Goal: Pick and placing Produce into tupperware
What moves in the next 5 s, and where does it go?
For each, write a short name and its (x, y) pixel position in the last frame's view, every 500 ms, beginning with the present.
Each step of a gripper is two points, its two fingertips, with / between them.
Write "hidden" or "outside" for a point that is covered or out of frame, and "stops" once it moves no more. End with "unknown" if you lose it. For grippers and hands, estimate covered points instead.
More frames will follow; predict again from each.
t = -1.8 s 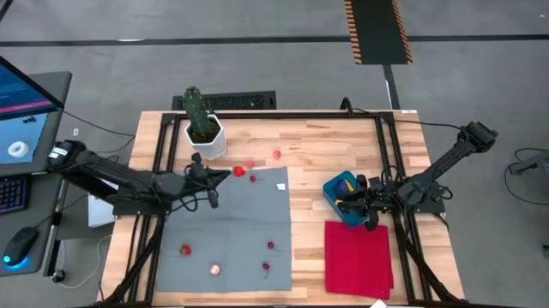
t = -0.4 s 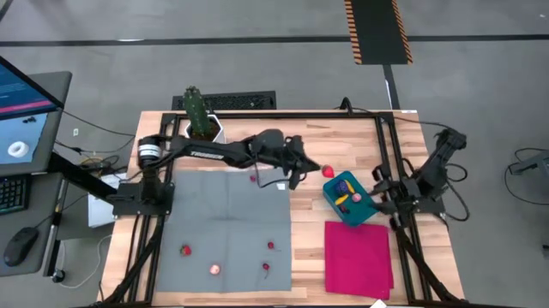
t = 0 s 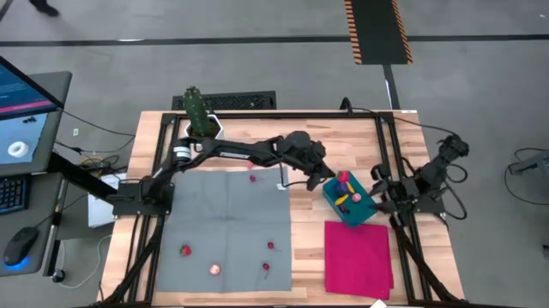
red strawberry: (343, 177) (337, 185) (333, 191) (333, 191) (333, 191) hidden hidden hidden (333, 191) stops
robot's left gripper: (335, 177)/(335, 177) (328, 185)/(328, 185) (331, 182)/(331, 188) (324, 205)/(318, 213) (271, 194)/(267, 203) (243, 194)/(239, 203) (232, 193)/(228, 202) (221, 192)/(217, 202) (220, 192)/(216, 201) (221, 184)/(219, 194) (222, 185)/(219, 194)
robot's right gripper: (368, 206)/(364, 198) (363, 205)/(360, 196) (363, 204)/(360, 196) (364, 209)/(360, 201) (360, 205)/(357, 197) (344, 199)/(342, 193) (314, 190)/(314, 183) (283, 195)/(283, 187) (276, 210)/(276, 204) (284, 246)/(286, 239) (276, 260)/(278, 254)

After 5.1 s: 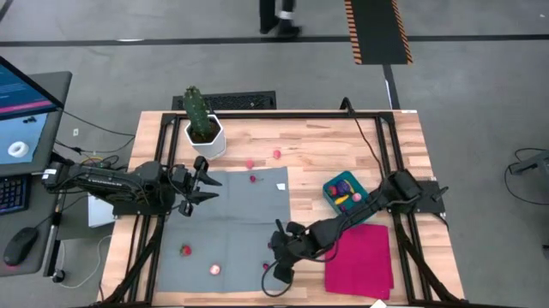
dark red cherry: (270, 246) (270, 246) (270, 246) (270, 246) (270, 246) hidden hidden hidden (263, 217) (274, 199) (295, 182)
robot's right gripper: (275, 259)/(277, 253) (278, 254)/(280, 249) (279, 252)/(281, 247) (279, 254)/(281, 249) (278, 254)/(280, 250) (277, 253)/(278, 249) (278, 253)/(278, 253) (276, 249)/(276, 249) (275, 234)/(275, 234) (277, 206)/(277, 206) (300, 191)/(300, 191)

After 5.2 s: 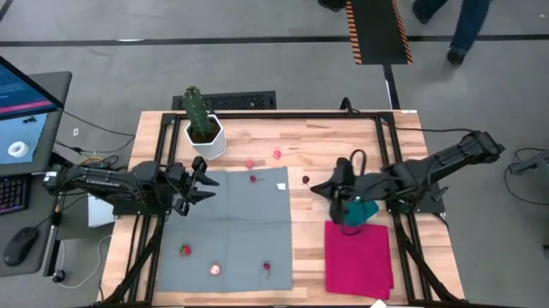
dark red cherry: (305, 180) (325, 180) (335, 172) (338, 168) (347, 165) hidden hidden hidden hidden (340, 206) (340, 206)
robot's left gripper: (219, 184)/(216, 193) (220, 184)/(217, 192) (221, 168)/(220, 176) stops
robot's right gripper: (311, 189)/(311, 189) (331, 190)/(331, 190) (338, 182)/(338, 182) (340, 179)/(340, 179) (349, 173)/(349, 173) (352, 188)/(352, 188) (348, 194)/(349, 193) (331, 194)/(333, 189) (307, 192)/(308, 184) (279, 185)/(281, 179) (276, 172)/(277, 166)

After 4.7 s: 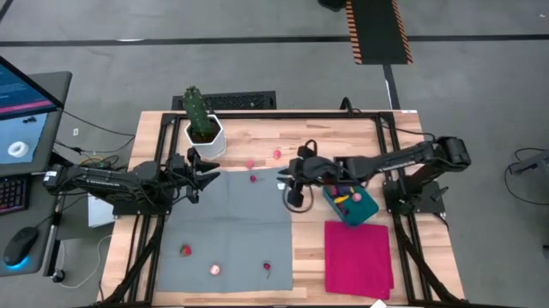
red cherry: (253, 179) (253, 179) (253, 179) (253, 179) (253, 179) (252, 179) (251, 179) (250, 174) (259, 163) (293, 165) (328, 167)
robot's right gripper: (277, 178)/(278, 173) (273, 174)/(274, 169) (267, 183)/(267, 178) (259, 181)/(259, 176) (260, 182)/(260, 177) (256, 184)/(256, 179) (256, 181)/(256, 181) (256, 176)/(256, 176) (266, 166)/(266, 166) (289, 156)/(289, 156) (329, 170)/(329, 170)

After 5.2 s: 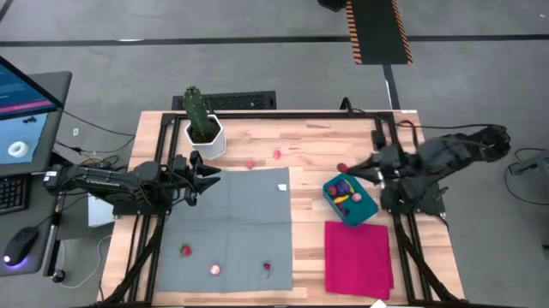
red cherry: (341, 168) (353, 191) (359, 222) (357, 195) (356, 167) (353, 161) (350, 164) (361, 168) (354, 189) (339, 184) hidden
robot's left gripper: (221, 170)/(221, 177) (221, 168)/(221, 175) (221, 167)/(221, 174) (221, 166)/(221, 173) (221, 165)/(221, 173) (220, 165)/(221, 172) (221, 166)/(222, 173) (221, 165)/(222, 172) (218, 159)/(219, 166) stops
robot's right gripper: (345, 171)/(345, 171) (356, 193)/(356, 193) (360, 226)/(360, 226) (365, 214)/(365, 214) (353, 173)/(353, 173) (354, 165)/(354, 165) (351, 167)/(351, 167) (361, 176)/(361, 176) (363, 195)/(363, 195) (334, 189)/(334, 189) (349, 183)/(349, 183)

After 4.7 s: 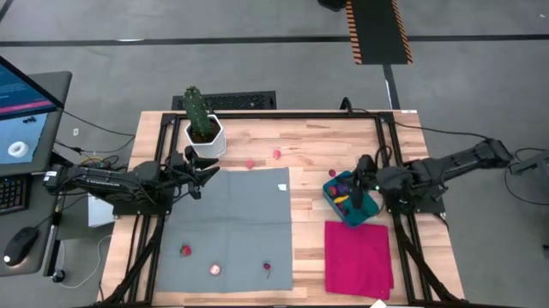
robot's left gripper: (219, 160)/(220, 167) (219, 160)/(220, 167) (219, 160)/(220, 167) (219, 160)/(220, 167) (221, 165)/(221, 173) (224, 182)/(223, 188) (224, 207)/(222, 213) (208, 230)/(206, 238) (181, 245)/(182, 252) (173, 250)/(173, 253) (174, 242)/(174, 249)
robot's right gripper: (335, 179)/(335, 179) (352, 191)/(352, 191) (354, 197)/(356, 196) (343, 194)/(347, 189) (313, 211)/(313, 205) (295, 211)/(297, 204) (293, 208)/(295, 202) (294, 211)/(296, 204) stops

